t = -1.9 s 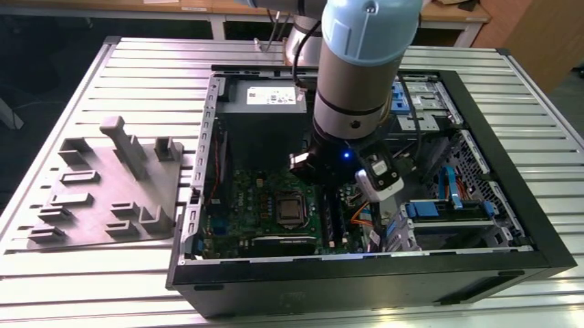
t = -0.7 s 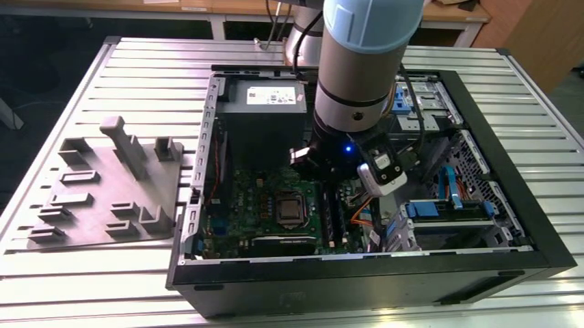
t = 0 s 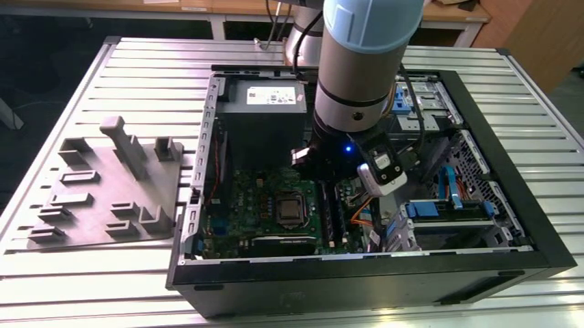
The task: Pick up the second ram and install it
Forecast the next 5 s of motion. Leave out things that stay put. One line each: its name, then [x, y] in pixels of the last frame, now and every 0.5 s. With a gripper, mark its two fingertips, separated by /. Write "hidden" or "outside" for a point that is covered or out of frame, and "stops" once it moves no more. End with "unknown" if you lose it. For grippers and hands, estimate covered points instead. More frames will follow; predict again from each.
gripper: [330, 190]/[329, 190] [330, 190]/[329, 190] [330, 190]/[330, 190] [330, 190]/[330, 190] [329, 188]/[329, 188] [329, 184]/[328, 184] [328, 180]/[328, 180] [327, 175]/[327, 175] stops

